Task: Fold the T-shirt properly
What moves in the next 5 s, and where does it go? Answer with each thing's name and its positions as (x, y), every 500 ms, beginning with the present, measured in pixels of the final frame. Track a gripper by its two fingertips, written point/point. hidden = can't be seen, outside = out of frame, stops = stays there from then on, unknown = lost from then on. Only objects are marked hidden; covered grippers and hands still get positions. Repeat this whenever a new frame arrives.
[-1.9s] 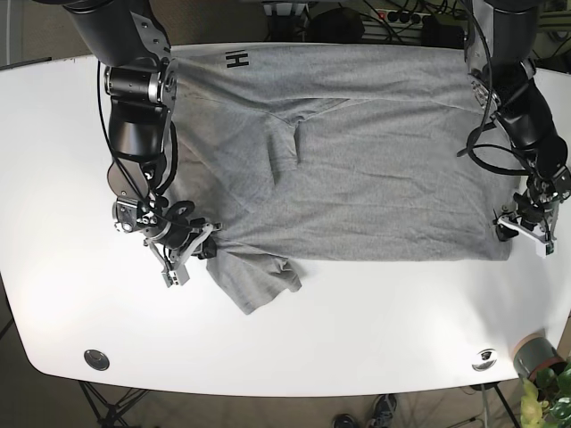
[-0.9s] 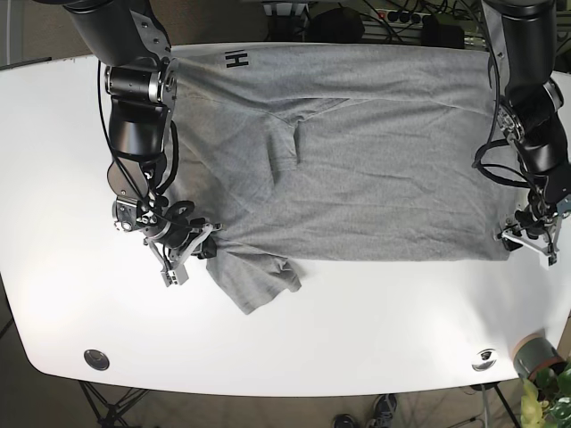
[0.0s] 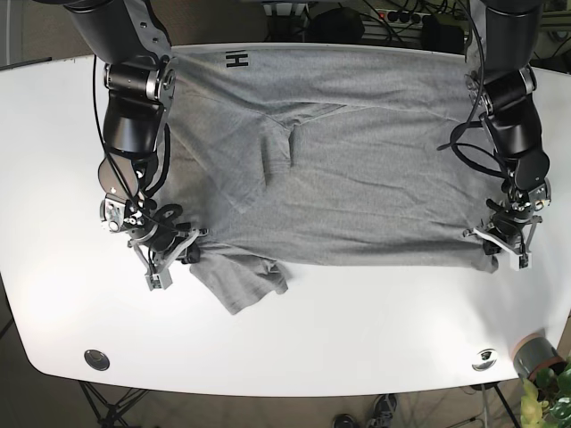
grey T-shirt: (325, 160) (322, 160) (322, 160) (322, 160) (320, 158) (319, 155) (317, 152) (316, 146) (315, 141) stops
robot's left gripper: (491, 253)/(489, 253) (495, 261)/(494, 261) (494, 255)/(493, 255) (493, 250)/(492, 251) (493, 249)/(491, 249) (485, 250)/(484, 250) (492, 216)/(491, 217) (495, 204)/(493, 204) (496, 191)/(494, 191) stops
robot's right gripper: (196, 255)/(194, 255) (178, 275)/(176, 275) (206, 271)/(167, 275) (219, 260)/(182, 261) (201, 258)/(199, 258) (173, 277)/(171, 277) (157, 244)/(155, 244) (157, 202)/(155, 202) (167, 187)/(151, 191) (189, 195)/(146, 203) (173, 200)/(171, 201)

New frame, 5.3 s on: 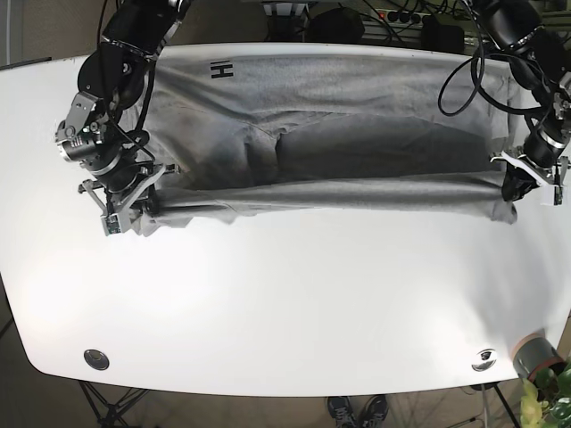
grey T-shirt: (317, 136) (312, 125) (309, 120) (309, 113) (309, 111) (309, 111) (311, 117) (312, 136) (307, 148) stops
robot's left gripper: (511, 201)/(510, 201) (506, 177)/(504, 177) (502, 156)/(500, 155) (505, 141)/(503, 141) (509, 138)/(495, 136) (495, 155)/(477, 151) (492, 135)/(476, 132) (496, 152)/(480, 149) (491, 170)/(475, 168) (496, 193)/(480, 192) (521, 174)/(497, 174)
robot's right gripper: (153, 209)/(151, 210) (140, 174)/(138, 175) (148, 136)/(145, 136) (150, 114)/(148, 114) (148, 116)/(121, 115) (162, 152)/(134, 154) (164, 150)/(147, 152) (162, 184)/(144, 184) (135, 187)/(118, 187) (143, 200)/(125, 201) (161, 197)/(142, 198)

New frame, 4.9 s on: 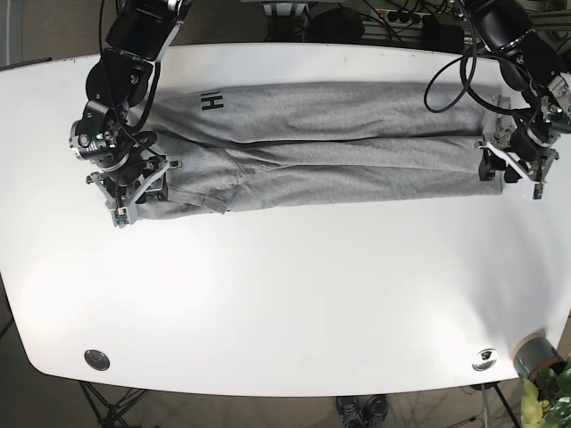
grey T-shirt: (307, 146) (307, 146) (307, 146) (307, 146) (307, 146) (307, 146) (307, 146) (307, 146) (296, 148) (278, 152) (267, 152)
robot's left gripper: (507, 182)/(486, 181) (527, 138)/(499, 142) (512, 145)/(485, 148) (506, 144)/(482, 148) (504, 144)/(483, 148) (497, 152)/(474, 155) (489, 150)/(471, 153) (481, 149)/(476, 149) (480, 166)/(477, 166) (409, 190)/(405, 188) (345, 204)/(341, 202)
robot's right gripper: (162, 199)/(143, 200) (163, 193)/(144, 195) (163, 194)/(144, 195) (163, 193)/(145, 194) (163, 193)/(145, 194) (163, 193)/(145, 194) (164, 193)/(145, 194) (164, 192)/(145, 194) (164, 193)/(146, 194) (168, 186)/(150, 187) (170, 182)/(153, 183)

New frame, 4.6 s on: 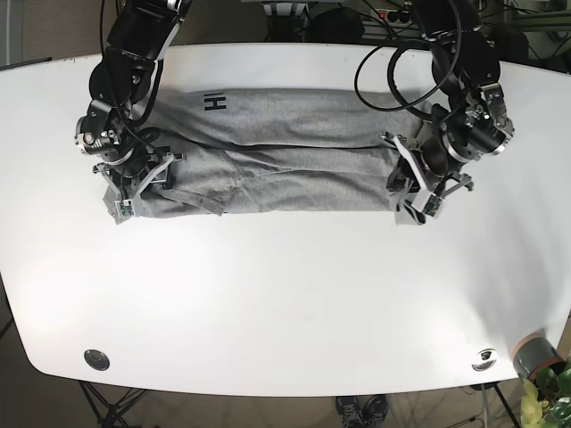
grey T-shirt: (275, 152) (265, 152) (256, 152) (251, 152) stops
robot's left gripper: (395, 192)/(391, 190) (337, 206)/(333, 204) (314, 198)/(311, 196) (294, 184)/(288, 179) (284, 185)/(255, 157) (334, 223)/(300, 199) (360, 223)/(342, 214) (370, 220)/(344, 205) (360, 198)/(336, 176) (359, 184)/(336, 162) (348, 172)/(341, 166)

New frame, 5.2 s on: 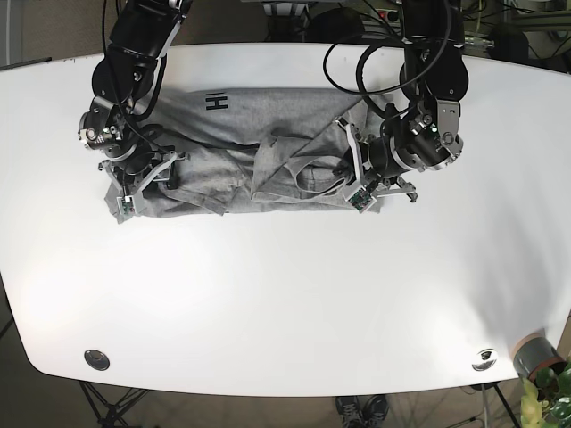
grey T-shirt: (252, 152) (252, 151) (252, 150) (252, 145) (253, 144) (252, 144) (251, 146) (251, 150) (253, 152) (255, 152) (236, 169)
robot's left gripper: (345, 182)/(339, 175) (298, 160)/(295, 156) (248, 117)/(246, 112) (262, 120)/(255, 93) (277, 144)/(266, 116) (351, 179)/(347, 175) (360, 156)/(357, 154) (364, 166)/(361, 164) (366, 170)/(363, 168) (365, 171)/(362, 169) (337, 189)/(334, 187)
robot's right gripper: (175, 182)/(157, 182) (175, 182)/(157, 182) (175, 182)/(157, 182) (175, 182)/(157, 182) (180, 183)/(162, 183) (135, 209)/(105, 204) (111, 190)/(91, 177) (126, 159)/(107, 147) (174, 164)/(153, 155) (171, 154)/(169, 153) (136, 177)/(133, 177)

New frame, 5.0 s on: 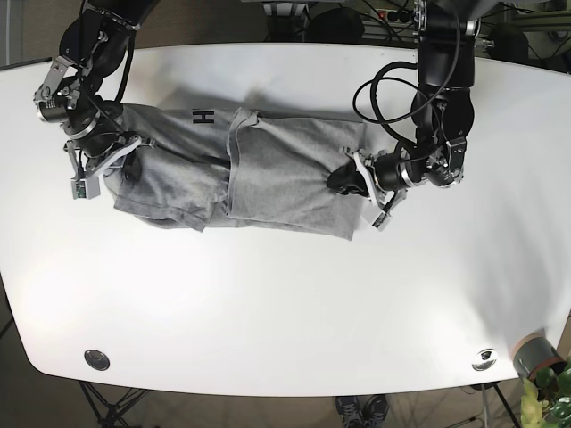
grey T-shirt: (236, 169) (219, 171) (239, 173) (240, 173) (242, 173) (245, 174) (248, 174) (250, 175) (248, 175) (247, 176) (269, 179)
robot's left gripper: (337, 189)/(334, 187) (293, 180)/(291, 179) (288, 178)/(286, 176) (288, 178)/(286, 176) (288, 178)/(286, 176) (298, 189)/(295, 187) (335, 198)/(332, 196) (368, 177)/(365, 175) (372, 166)/(370, 164) (385, 164)/(382, 162) (381, 162)/(379, 160)
robot's right gripper: (136, 177)/(133, 177) (167, 189)/(163, 189) (242, 191)/(238, 192) (263, 192)/(249, 197) (293, 181)/(257, 197) (293, 183)/(257, 201) (322, 167)/(286, 191) (241, 197)/(203, 211) (270, 179)/(235, 192) (284, 215)/(281, 216) (348, 210)/(313, 229)

